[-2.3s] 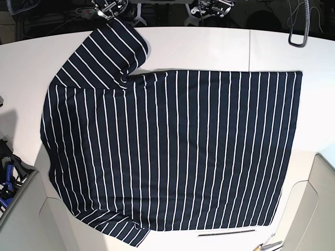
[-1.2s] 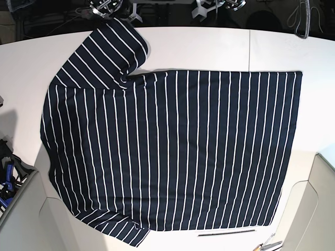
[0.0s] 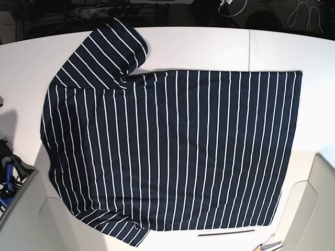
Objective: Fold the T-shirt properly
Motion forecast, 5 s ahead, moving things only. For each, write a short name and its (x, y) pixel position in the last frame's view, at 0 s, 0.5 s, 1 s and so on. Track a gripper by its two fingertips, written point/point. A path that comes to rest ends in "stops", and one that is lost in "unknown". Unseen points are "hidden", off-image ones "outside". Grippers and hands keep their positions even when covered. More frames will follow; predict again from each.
robot's left gripper: outside outside (275, 11)/(270, 10) (304, 35)/(290, 32) (307, 51)/(291, 47) (315, 74)/(300, 69) (309, 79)/(296, 79) (296, 81)/(282, 80) (295, 81)/(282, 80) (285, 80)/(281, 79) (286, 83)/(285, 83)
robot's right gripper: outside outside (106, 8)/(99, 14) (68, 40)/(52, 47) (60, 41)/(45, 44) (68, 46)/(54, 47) (86, 43)/(72, 44) (87, 43)/(74, 44) (97, 45)/(84, 44) (97, 50)/(84, 50) (91, 51)/(90, 51)

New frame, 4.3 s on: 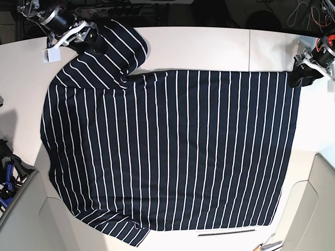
navy white-striped T-shirt: (164, 142) (164, 141) (166, 143) (168, 148) (168, 156) (167, 162) (167, 168) stops
robot's left gripper: (291, 81)/(278, 79) (285, 83)/(284, 82) (304, 90)/(303, 90) (311, 107)/(310, 106) (315, 127)/(314, 127) (303, 141)/(301, 140) (302, 161)/(301, 161) (305, 161)/(304, 162) (302, 154)/(300, 155) (313, 152)/(301, 155) (314, 139)/(304, 144)
robot's right gripper: (97, 49)/(84, 48) (92, 48)/(91, 48) (83, 53)/(83, 53) (73, 62)/(72, 62) (63, 89)/(62, 89) (56, 114)/(56, 114) (67, 138)/(67, 138) (83, 160)/(83, 160) (83, 155)/(82, 155) (84, 150)/(73, 148) (42, 144)/(33, 138)

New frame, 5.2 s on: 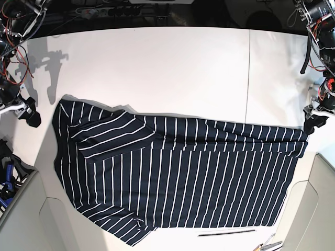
navy white-striped T-shirt: (169, 169) (169, 169) (169, 169) (169, 169) (169, 169) (169, 168) (169, 159) (170, 142) (172, 127) (173, 119) (172, 114)
robot's left gripper: (313, 132)/(301, 138) (312, 132)/(299, 139) (303, 135)/(290, 143) (298, 139)/(284, 146) (292, 143)/(284, 146) (286, 146)/(285, 147) (292, 128)/(291, 128) (290, 96)/(289, 96) (300, 84)/(299, 83) (304, 75)/(303, 74) (301, 69)/(296, 69)
robot's right gripper: (33, 126)/(25, 119) (44, 108)/(37, 100) (68, 117)/(59, 111) (78, 123)/(68, 117) (76, 120)/(70, 117) (74, 117)/(73, 116) (62, 110)/(61, 110) (61, 91)/(60, 90) (60, 72)/(59, 72) (54, 60)/(53, 60) (53, 59)/(51, 60)

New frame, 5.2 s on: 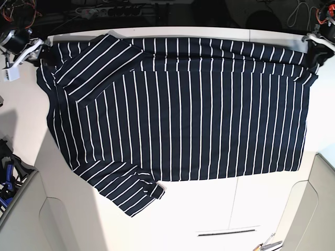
robot's left gripper: (310, 71)/(303, 70) (332, 76)/(321, 77) outside/(331, 109) (324, 146)/(310, 148) (308, 148)/(296, 153) (300, 148)/(289, 154) (301, 149)/(289, 155) (297, 151)/(285, 157) (287, 154)/(278, 159) (286, 160)/(285, 160) (288, 166)/(287, 166)
robot's right gripper: (49, 65)/(40, 65) (11, 103)/(2, 101) (5, 140)/outside (39, 166)/(27, 160) (48, 159)/(36, 152) (54, 160)/(43, 153) (69, 162)/(57, 156) (85, 163)/(72, 158) (87, 164)/(74, 159) (82, 160)/(81, 160) (75, 167)/(75, 167)

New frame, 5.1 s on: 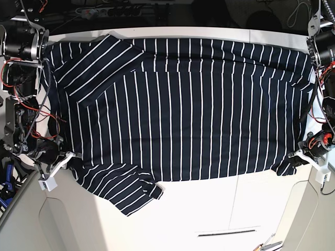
navy white-striped T-shirt: (171, 112) (171, 107) (172, 99) (172, 98) (172, 97) (173, 97) (173, 97) (172, 95) (172, 88) (172, 79) (171, 75)
robot's left gripper: (287, 166)/(286, 166) (290, 152)/(289, 153) (289, 134)/(288, 134) (289, 136)/(288, 136) (282, 135)/(281, 134) (282, 133)/(281, 133) (281, 132)/(280, 132) (290, 133)/(289, 133) (303, 120)/(301, 119) (301, 111)/(300, 111) (310, 95)/(309, 95)
robot's right gripper: (75, 167)/(75, 167) (71, 156)/(71, 156) (67, 136)/(67, 136) (62, 140)/(49, 140) (72, 163)/(59, 161) (89, 156)/(76, 154) (88, 153)/(87, 153) (82, 151)/(82, 151) (78, 133)/(77, 133) (77, 112)/(77, 112) (72, 93)/(72, 93)

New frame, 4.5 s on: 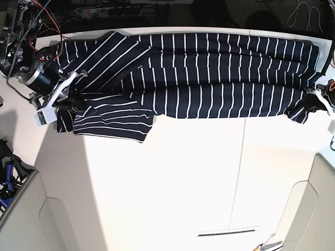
navy white-striped T-shirt: (172, 79) (171, 75) (170, 71) (170, 70) (170, 70) (170, 70) (170, 70) (170, 70) (170, 71) (171, 74) (172, 78)
robot's left gripper: (301, 111)/(300, 111) (310, 95)/(309, 95) (305, 91)/(297, 89) (326, 99)/(313, 98) (315, 76)/(302, 76) (317, 73)/(305, 73) (307, 72)/(294, 73) (306, 74)/(294, 75) (301, 84)/(300, 84) (306, 113)/(305, 113) (307, 118)/(305, 118)
robot's right gripper: (77, 112)/(77, 112) (72, 93)/(72, 93) (78, 76)/(67, 78) (67, 100)/(56, 102) (83, 88)/(83, 88) (86, 80)/(86, 80) (86, 82)/(86, 82) (87, 89)/(87, 89) (87, 89)/(87, 89) (75, 96)/(75, 96) (76, 103)/(68, 102)

